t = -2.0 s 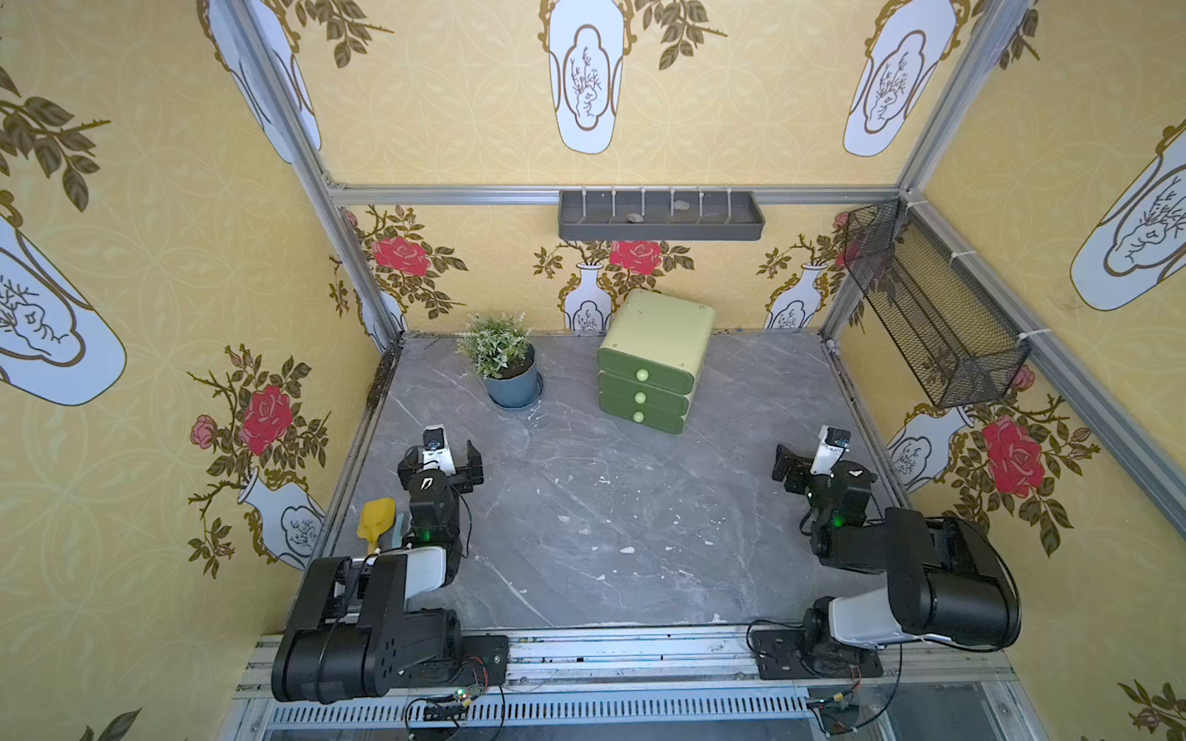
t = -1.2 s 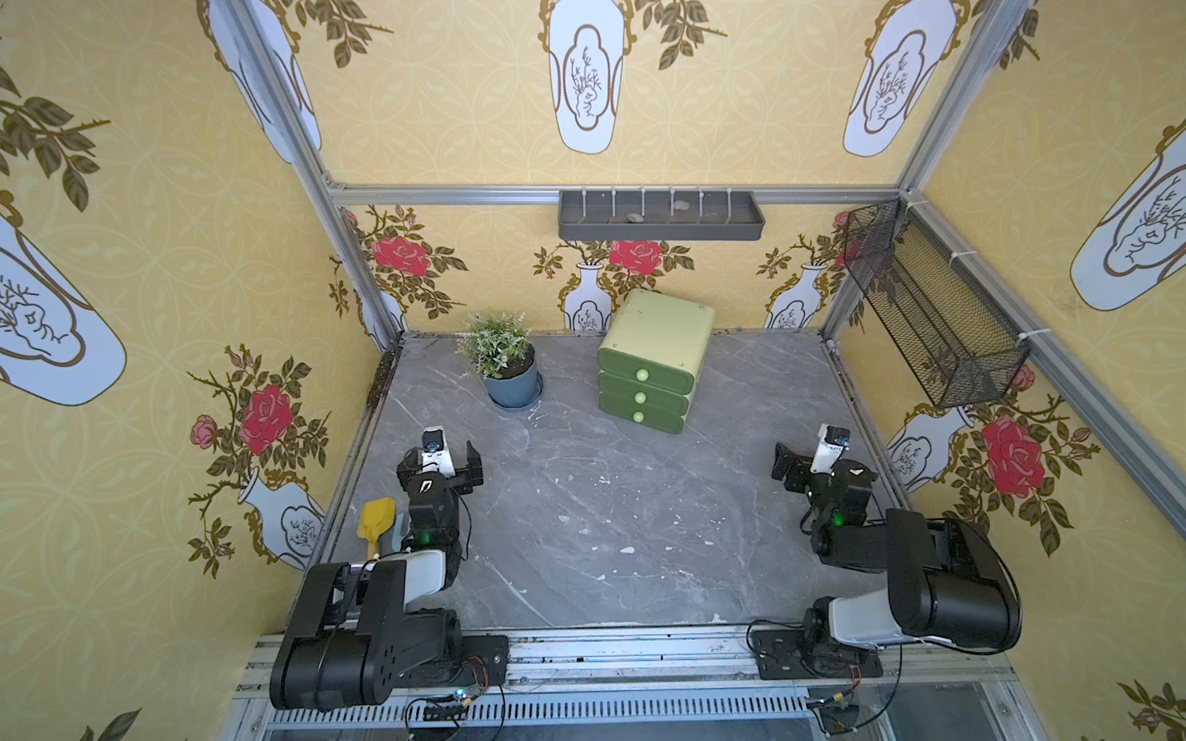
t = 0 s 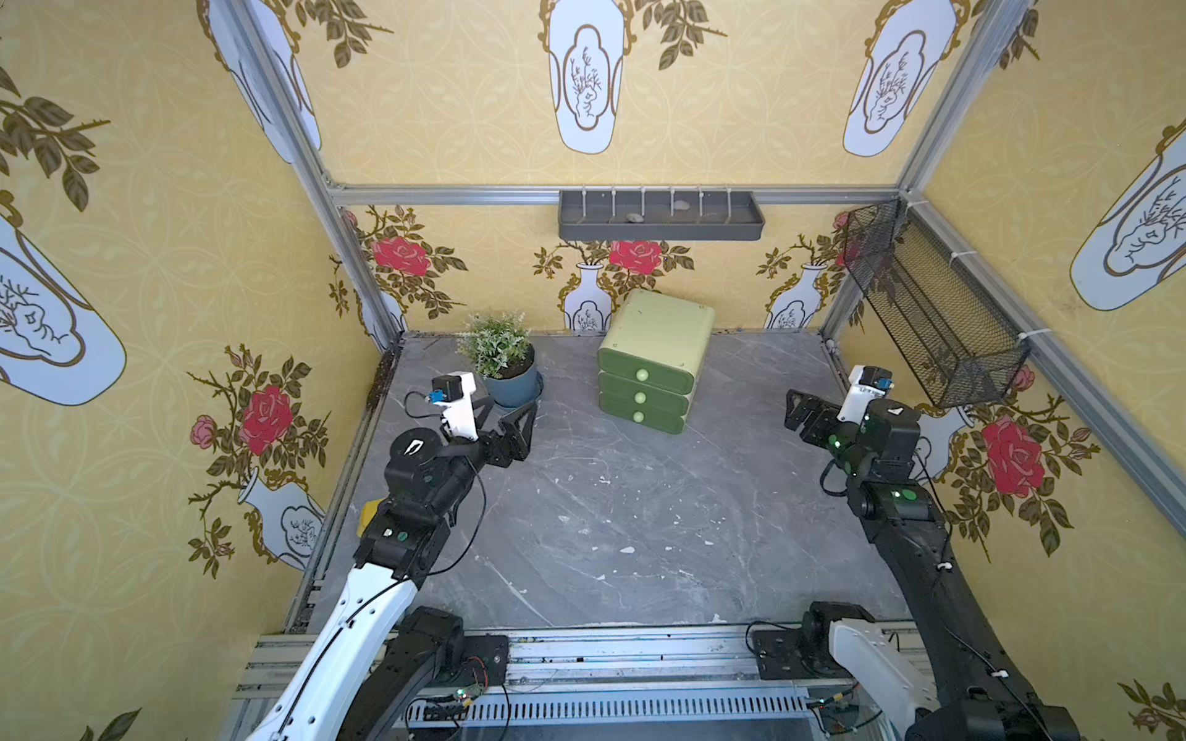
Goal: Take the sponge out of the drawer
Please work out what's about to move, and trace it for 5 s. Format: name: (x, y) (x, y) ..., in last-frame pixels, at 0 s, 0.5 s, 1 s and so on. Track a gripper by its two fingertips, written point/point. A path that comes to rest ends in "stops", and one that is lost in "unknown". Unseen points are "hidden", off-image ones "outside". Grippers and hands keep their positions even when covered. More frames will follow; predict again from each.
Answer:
green drawer with round knob: (656, 345) (656, 345) (656, 345) (656, 345) (656, 345) (656, 345) (655, 347) (652, 354) (648, 366) (642, 382) (637, 391)
dark green sponge: hidden hidden hidden hidden hidden hidden hidden hidden (645, 368) (639, 381) (635, 391)
robot's left gripper: (495, 400)/(536, 405) (558, 402)/(583, 395) (600, 388)/(616, 376) (625, 381)/(635, 368) (635, 383)/(641, 370) (640, 381)/(645, 369) (645, 378)/(648, 371) (639, 387)/(642, 380) (635, 402)/(637, 395) (628, 420)/(630, 413) (623, 434)/(626, 428)
robot's right gripper: (789, 393)/(832, 408) (768, 406)/(805, 419) (765, 407)/(801, 419) (765, 407)/(801, 419) (764, 407)/(799, 420) (763, 409)/(798, 423) (762, 411)/(797, 425) (761, 410)/(794, 425) stops

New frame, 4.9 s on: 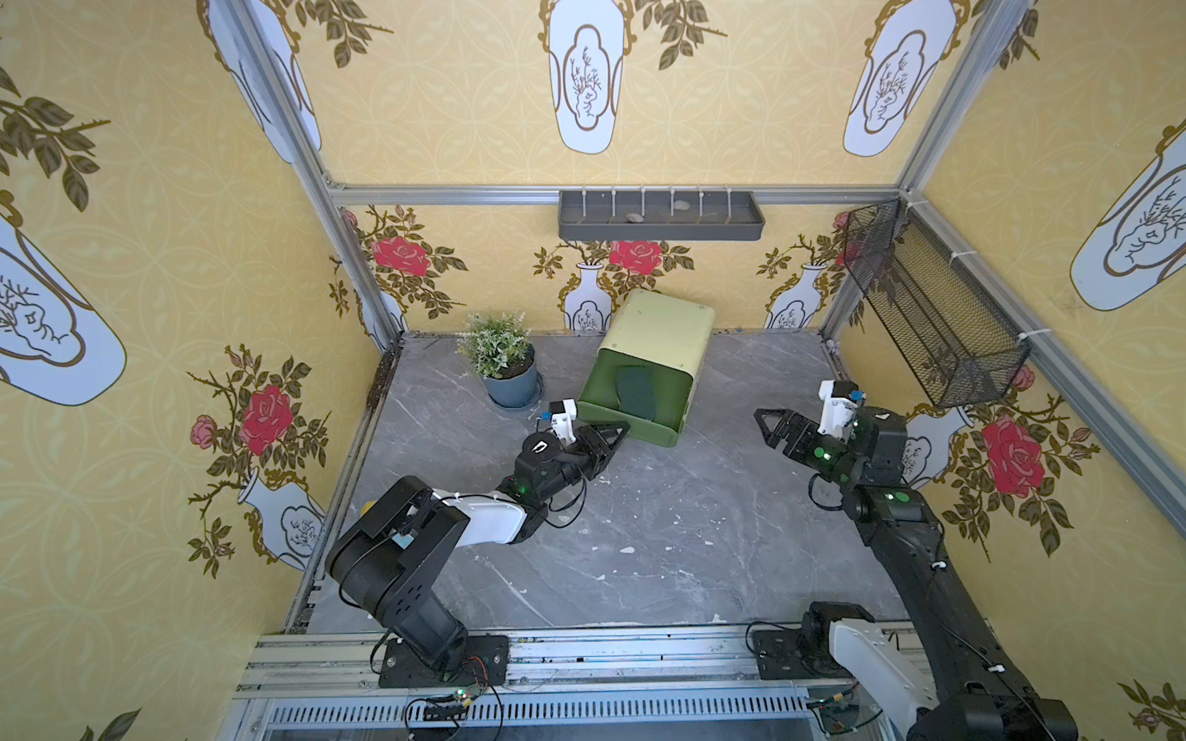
robot's left gripper: (625, 432)/(628, 426) (621, 436)/(625, 428) (611, 441)/(620, 427) (588, 430)/(607, 416) (586, 396)/(627, 396) (613, 383)/(656, 391) (620, 380)/(660, 385) (617, 386)/(657, 390) (613, 389)/(653, 391) stops

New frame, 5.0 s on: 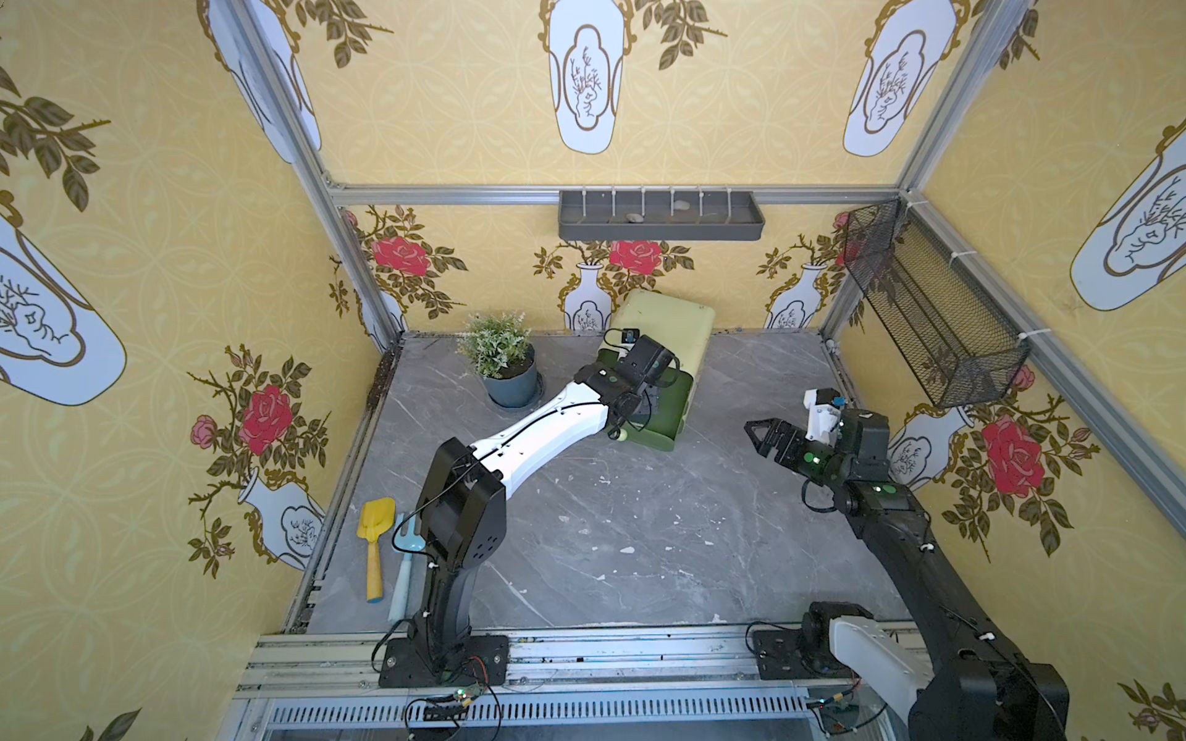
dark green sponge: (634, 395) (626, 395) (611, 402) (581, 431) (549, 459) (530, 475) stops
robot's left gripper: (618, 391)/(646, 393) (614, 384)/(641, 384) (599, 388)/(627, 389) (565, 419)/(594, 421) (528, 460)/(554, 459) (521, 463)/(544, 462) (519, 473)/(541, 471) (521, 481)/(545, 477) (514, 480)/(549, 474) (505, 455)/(546, 447) (501, 420)/(548, 413)

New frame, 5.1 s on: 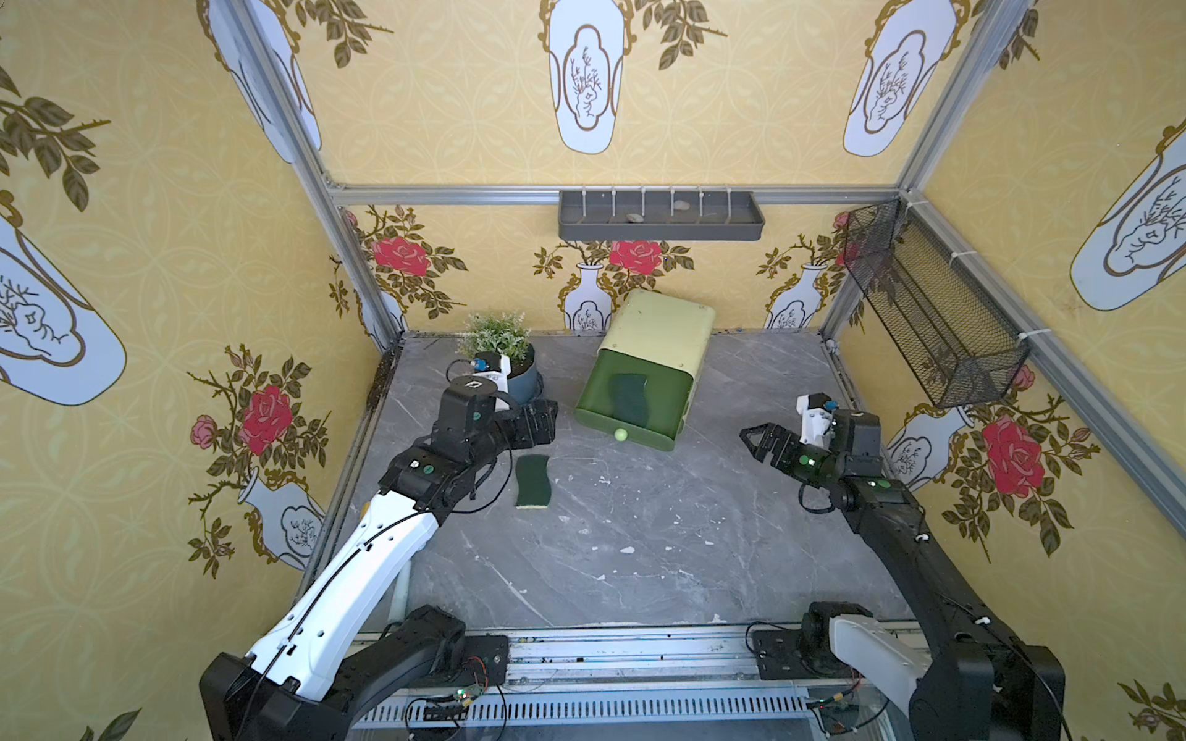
dark green sponge: (630, 398) (630, 398) (630, 398) (630, 398) (630, 398) (630, 398) (629, 397) (623, 391) (610, 389) (588, 410) (566, 445)
robot's left gripper: (509, 410)/(557, 406) (562, 380)/(612, 386) (595, 380)/(643, 389) (604, 384)/(651, 391) (607, 390)/(652, 397) (612, 391)/(651, 396) (617, 386)/(645, 389) (615, 375)/(642, 378) (603, 371)/(632, 374) (576, 389)/(605, 392) (553, 427)/(583, 429)

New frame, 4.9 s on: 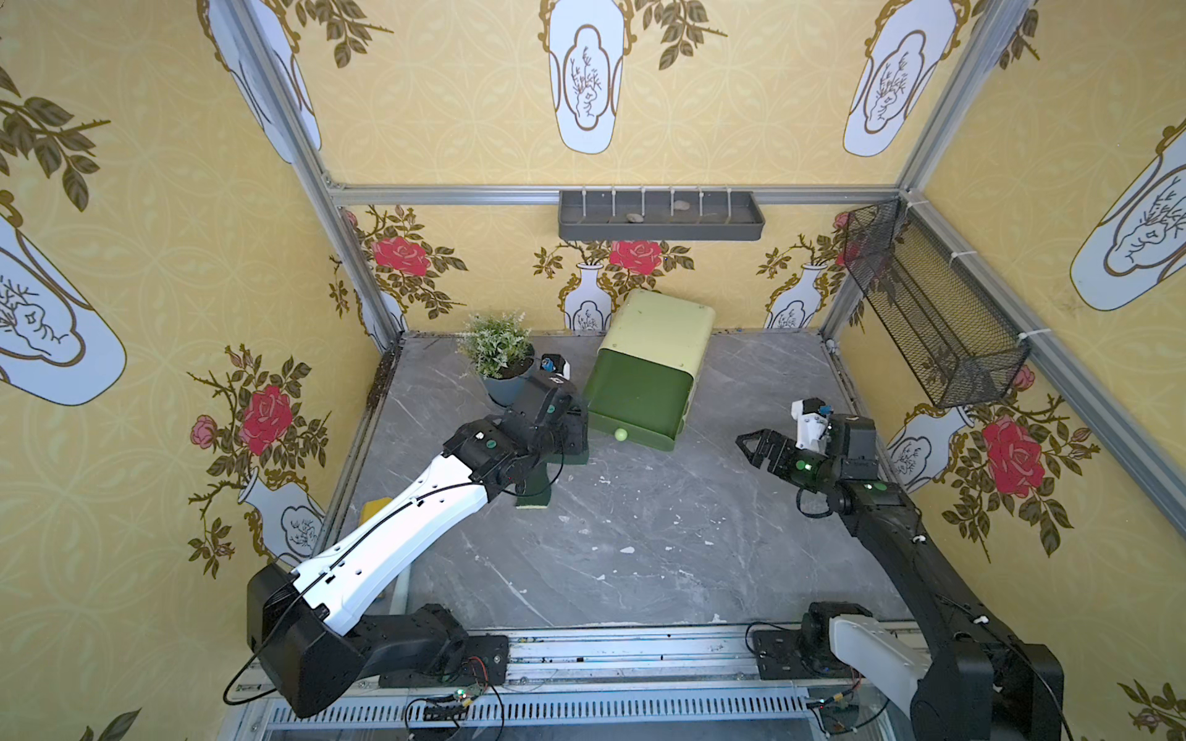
dark green sponge: (569, 437) (554, 478) (541, 524) (532, 548) stops
robot's left gripper: (557, 418)/(586, 421) (543, 463)/(572, 464) (529, 514)/(557, 513) (519, 541)/(547, 540) (518, 546)/(546, 546) (513, 541)/(547, 540) (507, 534)/(552, 531) (526, 504)/(569, 500) (582, 466)/(610, 459) (606, 439)/(621, 434) (615, 420)/(623, 417)

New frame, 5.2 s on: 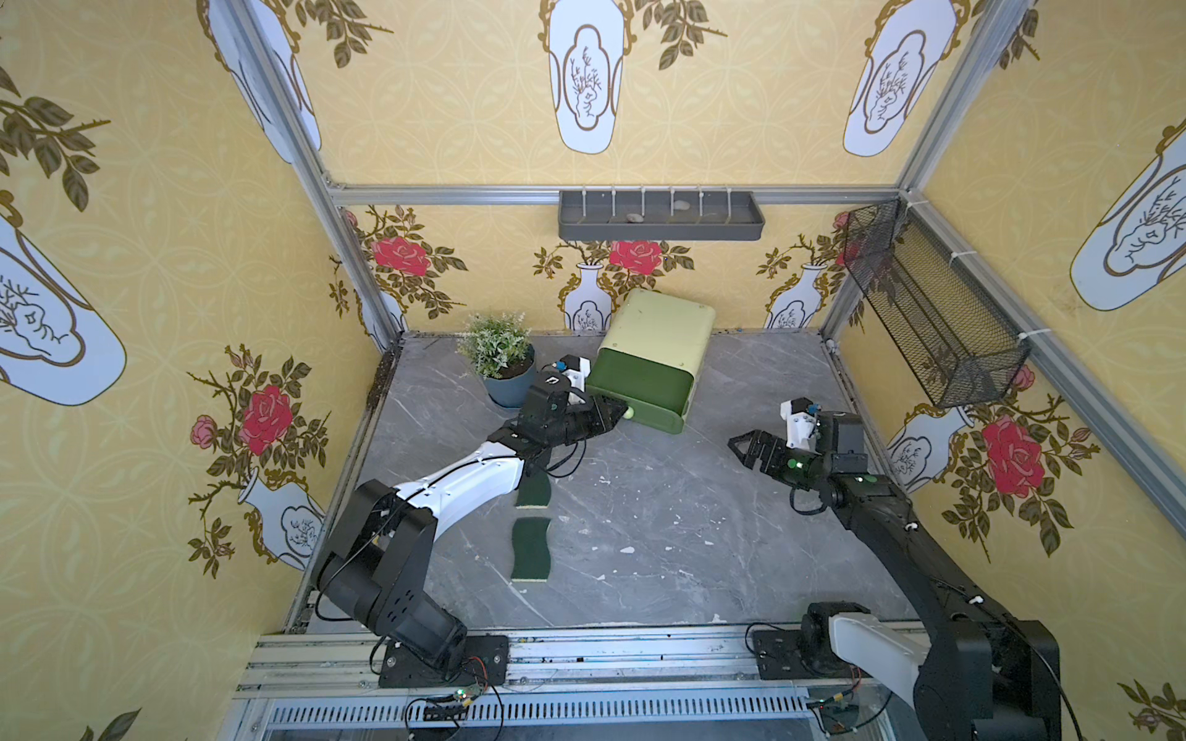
green drawer with round knob: (643, 376) (651, 358) (655, 348) (656, 345) stops
robot's left gripper: (619, 408)/(626, 406) (627, 387)/(634, 384) (633, 375)/(641, 371) (636, 372)/(645, 367) (626, 388)/(637, 382) (633, 404)/(643, 397) (638, 406)/(648, 397) (637, 405)/(648, 396) (633, 407)/(642, 396) stops

